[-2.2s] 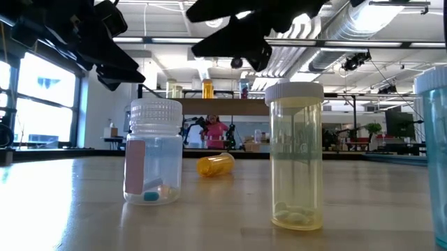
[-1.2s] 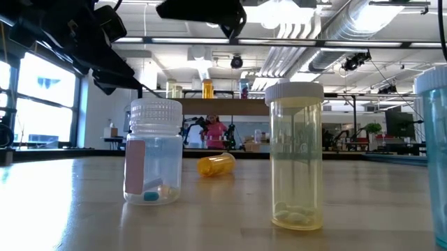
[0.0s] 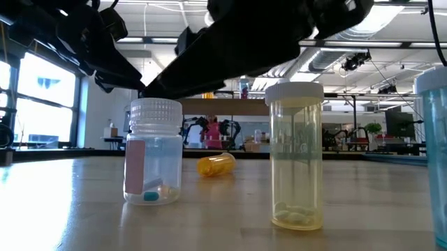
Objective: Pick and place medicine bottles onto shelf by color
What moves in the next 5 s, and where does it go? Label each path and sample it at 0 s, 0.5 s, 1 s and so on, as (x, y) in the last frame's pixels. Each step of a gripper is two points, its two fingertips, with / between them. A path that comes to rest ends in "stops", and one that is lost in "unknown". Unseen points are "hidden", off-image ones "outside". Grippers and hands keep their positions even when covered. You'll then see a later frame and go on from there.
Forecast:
clear bottle with pink label: (154, 151) (154, 151) (153, 151) (152, 150) (152, 142) (167, 101) (205, 57) (256, 24) (299, 32) (305, 43) (272, 32)
robot's right gripper: (170, 84)/(151, 98) (164, 104)/(147, 114) (166, 110)/(150, 120) (162, 112)/(151, 119) (152, 111)/(150, 116) (165, 78)/(169, 81) (200, 35)/(206, 36) (251, 8)/(258, 7) (299, 13)/(306, 14) (309, 39)/(316, 39) (254, 3)/(257, 10)

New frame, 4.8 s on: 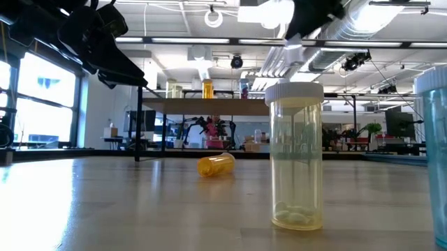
clear bottle with pink label: (293, 51) (255, 19) (272, 53) (283, 44) (286, 63) (285, 82) (288, 86) stops
robot's right gripper: (287, 39)/(293, 41) (255, 7)/(256, 11) (268, 45)/(270, 50) (284, 32)/(288, 38) (282, 47)/(288, 51) (279, 72)/(285, 75) (284, 78)/(290, 80) (282, 78)/(288, 80) (284, 79)/(290, 82) stops

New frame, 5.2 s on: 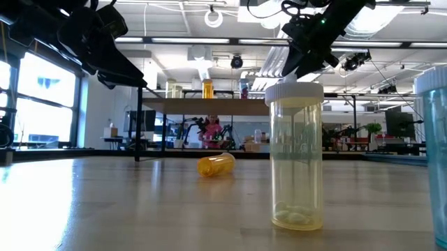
robot's left gripper: (147, 85)/(143, 78) (147, 85)/(143, 78) (147, 85)/(143, 78) (145, 85)/(141, 76) (143, 84)/(138, 73) (141, 87)/(136, 76) (138, 91)/(134, 81) (139, 91)/(134, 81) (139, 90)/(134, 80) (141, 91)/(138, 81) (142, 91)/(140, 82)
robot's right gripper: (283, 77)/(291, 81) (285, 56)/(293, 62) (284, 30)/(288, 43) (289, 32)/(291, 49) (284, 13)/(283, 40) outside/(268, 12) outside outside outside outside/(426, 11) outside/(420, 90)

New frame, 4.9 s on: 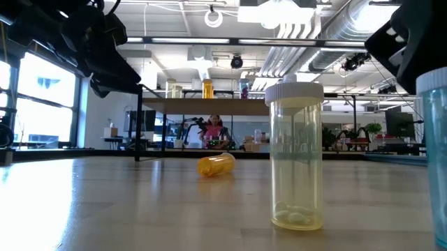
blue pill bottle: (441, 156) (441, 156) (442, 151) (432, 135) hidden (228, 10) (238, 37) (247, 70) (245, 79) (244, 85) (245, 86)
robot's right gripper: outside/(420, 85) outside/(412, 119) outside/(443, 114) outside/(412, 82) outside outside (233, 25)/(238, 29) (241, 61)/(247, 63) (240, 71)/(246, 74) (239, 77)/(245, 80) (240, 79)/(246, 81)

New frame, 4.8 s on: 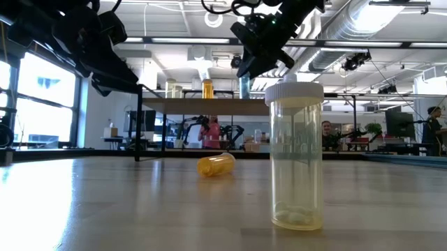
robot's left gripper: (141, 91)/(137, 82) (141, 91)/(137, 82) (141, 91)/(137, 82) (141, 91)/(137, 82) (140, 91)/(137, 82) (146, 82)/(143, 70) (149, 57)/(144, 41) (159, 41)/(155, 24) (170, 84)/(170, 73) (190, 118)/(193, 109) (212, 149)/(219, 148)
robot's right gripper: (239, 78)/(245, 80) (239, 79)/(246, 81) (239, 78)/(247, 82) (235, 67)/(244, 71) (234, 51)/(242, 57) (256, 43)/(265, 49) (276, 53)/(288, 60) stops

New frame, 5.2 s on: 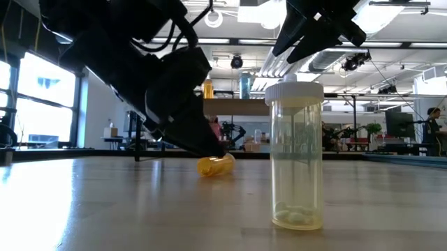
orange pill bottle: (216, 165) (218, 165) (219, 165) (198, 158) (173, 107) (159, 51) (152, 23) (147, 10) (142, 2) (143, 0) (150, 0)
robot's left gripper: (216, 156)/(224, 156) (202, 171)/(206, 175) (202, 174)/(203, 177) (187, 164)/(185, 167) (167, 118)/(164, 115) (156, 63)/(151, 56) (151, 31)/(144, 23) (147, 26)/(138, 17) (145, 12)/(137, 2) outside outside
robot's right gripper: (276, 54)/(288, 61) (276, 54)/(288, 61) (276, 54)/(288, 61) (275, 54)/(288, 61) (260, 41)/(272, 50) outside/(232, 7) outside outside outside outside outside

